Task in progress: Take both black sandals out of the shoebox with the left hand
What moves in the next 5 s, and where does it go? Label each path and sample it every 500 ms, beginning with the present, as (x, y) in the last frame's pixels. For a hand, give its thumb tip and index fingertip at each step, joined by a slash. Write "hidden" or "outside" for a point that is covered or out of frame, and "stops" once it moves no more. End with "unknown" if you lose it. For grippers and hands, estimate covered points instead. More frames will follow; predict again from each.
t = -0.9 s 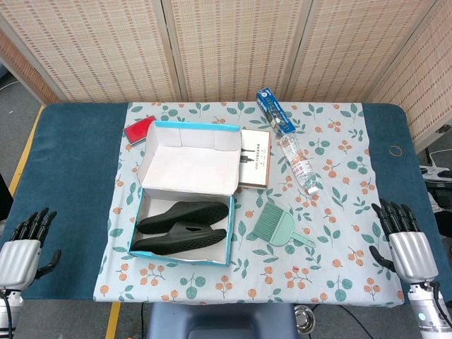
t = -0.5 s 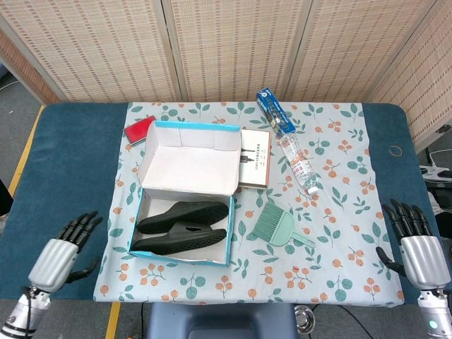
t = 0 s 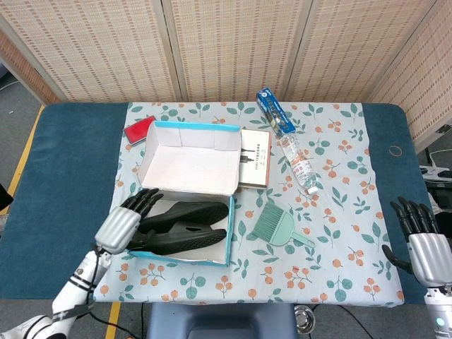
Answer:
black sandal: (182, 217) (182, 217) (183, 217) (186, 210) (189, 202) (107, 161) (72, 174) (85, 189) (89, 195) stops
black sandal: (179, 239) (179, 239) (179, 240) (183, 239) (190, 228) (189, 224) stops
blue and white shoebox: (186, 192) (186, 192) (186, 192) (188, 191) (194, 189) stops
left robot hand: (153, 232)/(162, 195) (168, 223)/(177, 189) (163, 227)/(171, 205) (163, 225)/(171, 204) (157, 225)/(166, 202) (86, 186)/(86, 171) (59, 194)/(56, 179) (85, 217)/(78, 183) (101, 229)/(91, 191) (149, 244)/(164, 201) (161, 243)/(182, 207)
right robot hand: (384, 246)/(391, 203) (388, 245)/(396, 201) (387, 247)/(395, 203) (386, 248)/(393, 204) (386, 249)/(392, 205) (384, 251)/(391, 206) (380, 255)/(384, 210) stops

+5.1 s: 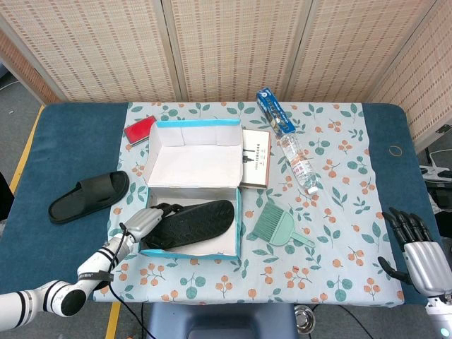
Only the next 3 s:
black sandal: (188, 224) (184, 246) (182, 242) (164, 222) (99, 192) (57, 200) (69, 218)
blue and white shoebox: (192, 189) (192, 206) stops
left robot hand: (161, 242)/(182, 208) (161, 247)/(179, 230) (167, 240)/(179, 225) (142, 228)/(159, 206) (83, 208)/(93, 181) (45, 220)/(49, 197) (65, 245)/(63, 222)

